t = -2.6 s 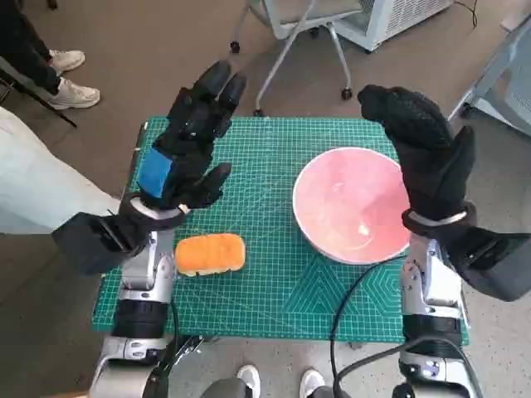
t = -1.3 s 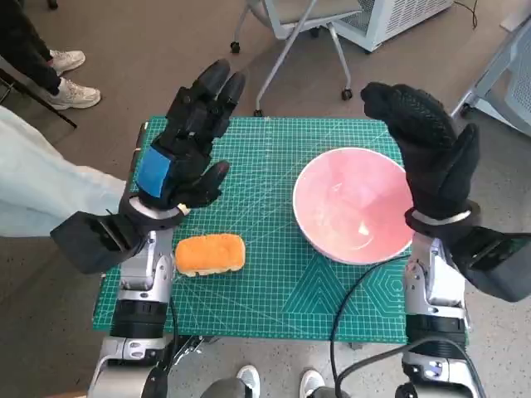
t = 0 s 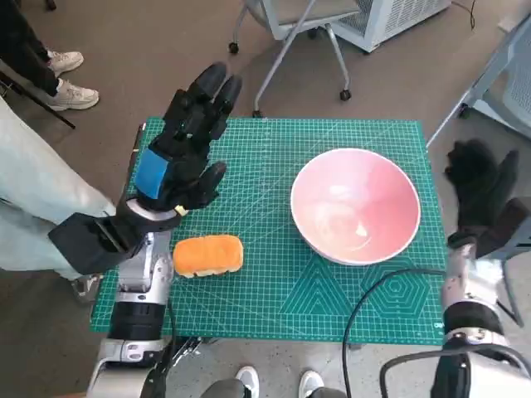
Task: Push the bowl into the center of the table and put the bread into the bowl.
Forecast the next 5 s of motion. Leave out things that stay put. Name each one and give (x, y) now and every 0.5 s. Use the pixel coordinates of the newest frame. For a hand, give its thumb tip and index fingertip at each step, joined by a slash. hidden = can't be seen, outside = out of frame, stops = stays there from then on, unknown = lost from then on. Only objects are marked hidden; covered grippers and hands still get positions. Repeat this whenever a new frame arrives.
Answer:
pink bowl: (357, 206) (357, 206) (347, 203) (324, 198) (308, 200) (302, 201) stops
left robot hand: (222, 165)/(237, 79) (204, 169)/(217, 80) (190, 170)/(197, 82) (180, 173)/(183, 85) (174, 177)/(176, 89) (171, 178)/(172, 91) (172, 179)/(173, 92) (185, 178)/(190, 88) (207, 176)/(217, 84) (220, 178)/(233, 82) (210, 223)/(231, 125)
right robot hand: (514, 153)/(469, 143) (478, 163)/(438, 157) (448, 162)/(410, 158) (422, 152)/(385, 148) (407, 144)/(369, 141) (411, 130)/(370, 127) (427, 102)/(375, 87) (429, 105)/(358, 79) (421, 134)/(329, 103) (421, 138)/(332, 107) (424, 138)/(333, 105)

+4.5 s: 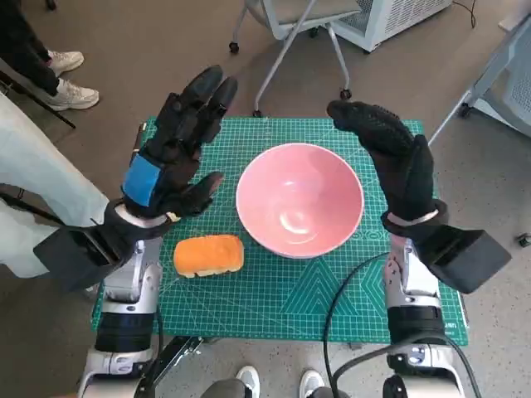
pink bowl: (301, 201) (301, 201) (301, 201) (301, 201) (298, 198) (283, 191) (267, 172) (283, 156) (326, 124) (339, 140) (371, 166)
left robot hand: (221, 175)/(233, 80) (211, 220)/(232, 122) (195, 258)/(225, 173) (195, 275)/(240, 201) (197, 280)/(241, 210) (199, 279)/(235, 217) (200, 277)/(233, 224) (202, 278)/(237, 236) (204, 279)/(238, 243) (205, 275)/(238, 239) (206, 273)/(238, 237)

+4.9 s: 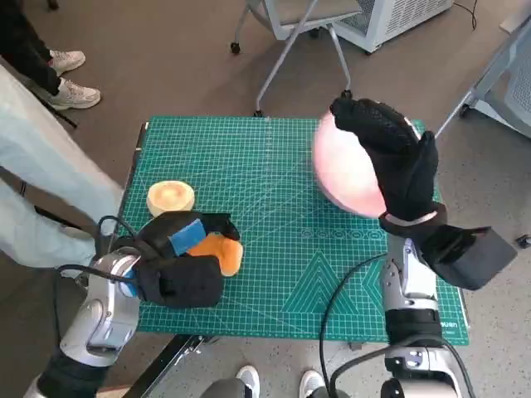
pink bowl: (367, 163) (377, 172) (341, 172) (321, 177) (349, 178) (357, 180) (354, 182) (331, 189) (311, 194) (307, 196) (306, 196)
orange oblong bread: (208, 254) (208, 255) (209, 256) (210, 254) (210, 249) (209, 240) (212, 220) (219, 203) (234, 195) (257, 191) (284, 189)
left robot hand: (206, 273)/(238, 237) (206, 274)/(238, 238) (206, 274)/(239, 239) (207, 272)/(240, 238) (205, 267)/(239, 232) (204, 259)/(238, 222) (208, 243)/(241, 200) (215, 227)/(250, 181) (229, 218)/(266, 174) (248, 214)/(289, 171) (273, 209)/(316, 172)
right robot hand: (429, 133)/(334, 106) (429, 135)/(334, 106) (428, 135)/(334, 107) (427, 136)/(334, 107) (427, 137)/(334, 108) (428, 138)/(334, 108) (430, 137)/(335, 108) (433, 137)/(339, 108) (436, 137)/(341, 108) (441, 138)/(346, 107) (446, 139)/(350, 107)
human hand: outside outside (214, 101)/(236, 89) (324, 116)/(344, 102) (330, 123)/(350, 109) (334, 125)/(356, 113) (326, 136)/(347, 120) (299, 146)/(328, 132) (282, 143)/(310, 137) (223, 112)/(246, 113) (126, 92)/(140, 92)

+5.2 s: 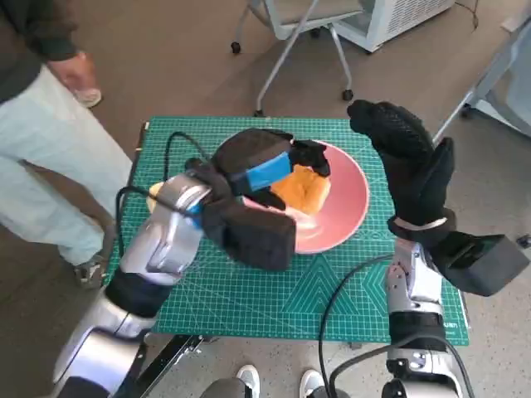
orange oblong bread: (295, 188) (304, 190) (309, 211) stops
left robot hand: (284, 206)/(327, 173) (293, 206)/(335, 176) (280, 217)/(334, 165) (275, 213)/(333, 142) (210, 194)/(238, 117) (160, 200)/(182, 109) (158, 213)/(184, 130) (166, 219)/(197, 149) (175, 218)/(202, 157) (175, 219)/(200, 165) (169, 222)/(195, 171)
right robot hand: (447, 140)/(352, 107) (453, 144)/(357, 110) (456, 148)/(360, 112) (456, 148)/(361, 111) (459, 148)/(363, 110) (453, 150)/(360, 115) (452, 148)/(358, 115) (452, 146)/(357, 114) (454, 147)/(358, 114) (457, 149)/(361, 115) (458, 151)/(362, 117)
human hand: (85, 91)/(95, 90) (57, 95)/(60, 98) (48, 110)/(52, 119) (65, 107)/(73, 117) (84, 117)/(92, 125) (100, 114)/(112, 115) (99, 117)/(110, 121) (95, 118)/(105, 126) (92, 119)/(102, 127) stops

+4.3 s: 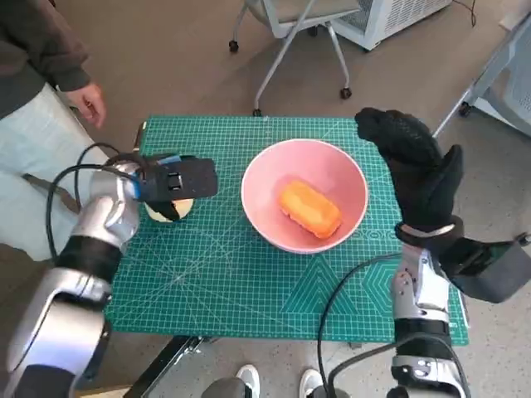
pale round bun: (169, 201) (169, 201) (168, 200) (173, 198) hidden (222, 143) (236, 150) (261, 162) (286, 174) (302, 176) (313, 170)
left robot hand: (177, 218)/(202, 163) (171, 221)/(197, 168) (166, 224)/(192, 174) (172, 219)/(192, 175) (181, 180)/(202, 143) (205, 170)/(237, 133) (228, 174)/(266, 137) (252, 186)/(292, 149) (275, 198)/(318, 162) (281, 204)/(325, 154) (276, 206)/(320, 133)
right robot hand: (457, 148)/(360, 114) (458, 150)/(362, 116) (459, 153)/(363, 119) (460, 152)/(364, 118) (458, 152)/(363, 119) (451, 150)/(358, 117) (451, 150)/(358, 118) (455, 152)/(361, 119) (459, 154)/(365, 120) (462, 153)/(368, 117) (465, 149)/(372, 112)
human hand: (90, 118)/(99, 127) (91, 119)/(100, 127) (93, 119)/(101, 127) (94, 118)/(102, 126) (96, 118)/(106, 121) (96, 118)/(107, 119) outside outside outside outside outside

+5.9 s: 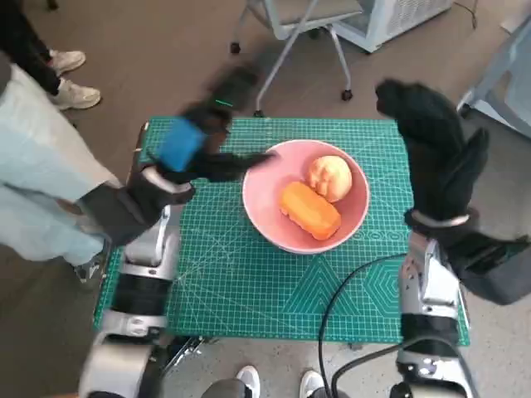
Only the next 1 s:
left robot hand: (275, 155)/(253, 70) (258, 151)/(245, 52) (241, 148)/(237, 33)
right robot hand: (482, 131)/(382, 86) (485, 120)/(380, 75) (488, 109)/(378, 64)

